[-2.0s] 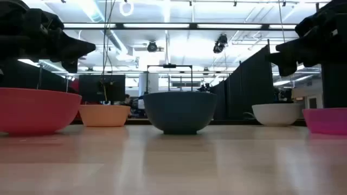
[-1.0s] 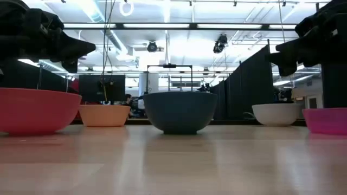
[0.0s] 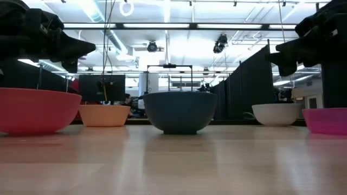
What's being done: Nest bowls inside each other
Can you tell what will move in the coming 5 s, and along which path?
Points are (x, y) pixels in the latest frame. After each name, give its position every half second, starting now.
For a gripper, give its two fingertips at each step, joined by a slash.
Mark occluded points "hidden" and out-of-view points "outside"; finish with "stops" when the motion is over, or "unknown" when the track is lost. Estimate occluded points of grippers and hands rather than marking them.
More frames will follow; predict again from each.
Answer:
robot's left gripper: (94, 47)/(94, 47) (94, 47)/(94, 47) (94, 47)/(94, 47) (94, 47)/(94, 46) (94, 43)/(94, 43) (94, 43)/(94, 43) (94, 43)/(94, 43) (95, 58)/(91, 53) (97, 52)/(94, 37) (102, 47)/(102, 35) (65, 93)/(63, 88)
robot's right gripper: (275, 50)/(265, 58) (275, 50)/(265, 58) (272, 52)/(263, 59) (272, 51)/(263, 59) (272, 51)/(263, 60) (271, 44)/(263, 52) (267, 38)/(266, 39) (267, 38)/(267, 38) stops

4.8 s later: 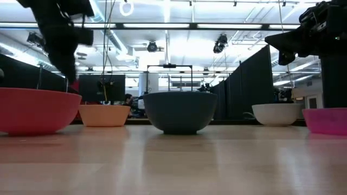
red bowl: (33, 111) (39, 111) (44, 111) (50, 111) (106, 67) (113, 86) (111, 98) (109, 109) (107, 112) stops
robot's left gripper: (86, 81)/(86, 73) (55, 99)/(51, 96) (54, 105)/(53, 104) (53, 106)/(53, 106) (99, 75)/(99, 75) (100, 84)/(100, 84) (98, 93)/(98, 93) (96, 105)/(96, 105) (91, 103)/(96, 103) (105, 84)/(113, 82) (126, 71)/(130, 66)
robot's right gripper: (265, 40)/(265, 40) (265, 40)/(265, 40) (265, 40)/(265, 40) (265, 40)/(265, 40) (265, 40)/(265, 40) (265, 40)/(265, 40) (265, 40)/(265, 40) (265, 40)/(265, 40) (265, 40)/(265, 40) (262, 35)/(261, 38) (238, 42)/(234, 50)

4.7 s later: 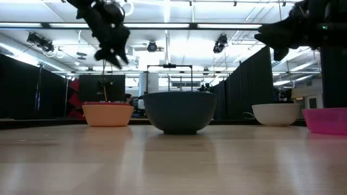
dark blue-gray bowl: (180, 112) (180, 112) (180, 112) (176, 112) (181, 108) (175, 100) (170, 93) (165, 87) (160, 86) (149, 85) (131, 75)
robot's left gripper: (119, 74)/(125, 70) (127, 69)/(128, 62) (124, 69)/(123, 60) (124, 69)/(123, 62) (126, 69)/(124, 62) (132, 66)/(131, 60) (141, 63)/(142, 59) (142, 67)/(145, 62) (143, 78)/(149, 77) (144, 77)/(144, 77) (122, 70)/(122, 70)
robot's right gripper: (256, 32)/(253, 38) (225, 53)/(222, 62) (209, 79)/(207, 89) (199, 86)/(197, 98) (196, 104)/(196, 112) (182, 98)/(182, 99) (177, 85)/(177, 85) (175, 80)/(175, 80) (173, 78)/(173, 78) (171, 76)/(171, 76) (175, 52)/(179, 53)

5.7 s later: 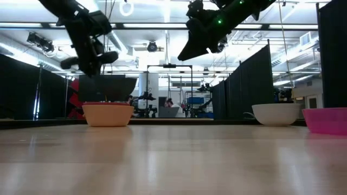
red bowl: (107, 113) (107, 113) (107, 113) (107, 113) (107, 113) (107, 113) (109, 111) (124, 95) (146, 78) (159, 95) (168, 102)
orange bowl: (108, 115) (108, 115) (108, 115) (108, 115) (108, 115) (108, 115) (110, 113) (124, 98) (146, 82) (159, 98) (168, 106)
dark blue-gray bowl: (114, 89) (107, 97) (107, 105) (108, 108) (108, 108) (108, 108) (110, 106) (124, 90) (145, 71) (159, 86) (167, 93)
robot's left gripper: (100, 83)/(100, 83) (94, 93)/(95, 93) (92, 96)/(99, 94) (98, 92)/(106, 91) (105, 89)/(105, 90) (107, 104)/(107, 107) (110, 113)/(110, 113) (126, 96)/(126, 97) (134, 73)/(134, 74) (143, 92)/(143, 92) (155, 109)/(155, 109)
robot's right gripper: (179, 58)/(181, 58) (178, 56)/(180, 57) (178, 55)/(180, 56) (177, 55)/(180, 56) (176, 54)/(179, 55) (177, 54)/(180, 55) (177, 55)/(180, 56) (189, 58)/(192, 58) (215, 54)/(218, 54) (221, 44)/(223, 45) (223, 45)/(226, 45)

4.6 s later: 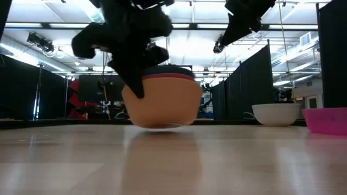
red bowl: (162, 99) (169, 103) (176, 107) (182, 111) stops
orange bowl: (162, 102) (169, 107) (176, 111) (182, 114) stops
dark blue-gray bowl: (162, 89) (169, 94) (176, 99) (182, 102) stops
white bowl: (277, 114) (277, 114) (277, 114) (277, 114) (277, 114) (277, 114) (277, 114) (277, 114) (274, 113) (236, 73) (208, 56)
robot's left gripper: (146, 95)/(146, 95) (157, 109)/(156, 109) (179, 76)/(168, 77) (166, 34)/(163, 30) (143, 30)/(144, 27) (136, 32)/(137, 29) stops
robot's right gripper: (221, 44)/(224, 45) (223, 45)/(226, 45) (224, 45)/(227, 46) (249, 52)/(252, 50) (271, 62)/(275, 60) (276, 68)/(280, 69) (270, 89)/(277, 88) (265, 110)/(273, 108) (258, 108)/(260, 108) (226, 71)/(226, 71) (207, 51)/(207, 51)

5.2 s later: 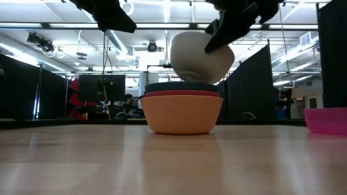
white bowl: (202, 58) (187, 72) (184, 78) (183, 78) (183, 80) (184, 82) (183, 83) (182, 89) (181, 95) stops
robot's left gripper: (134, 31)/(135, 27) (133, 33)/(134, 30) (132, 35)/(133, 31) (131, 37)/(132, 33) stops
robot's right gripper: (206, 51)/(206, 51) (193, 64)/(193, 64) (188, 62)/(186, 65) (189, 57)/(185, 61) (190, 58)/(190, 58) (191, 63)/(191, 63) (191, 63)/(191, 63) (186, 71)/(186, 71) (185, 77)/(184, 78) (189, 50)/(186, 53) outside/(222, 4)

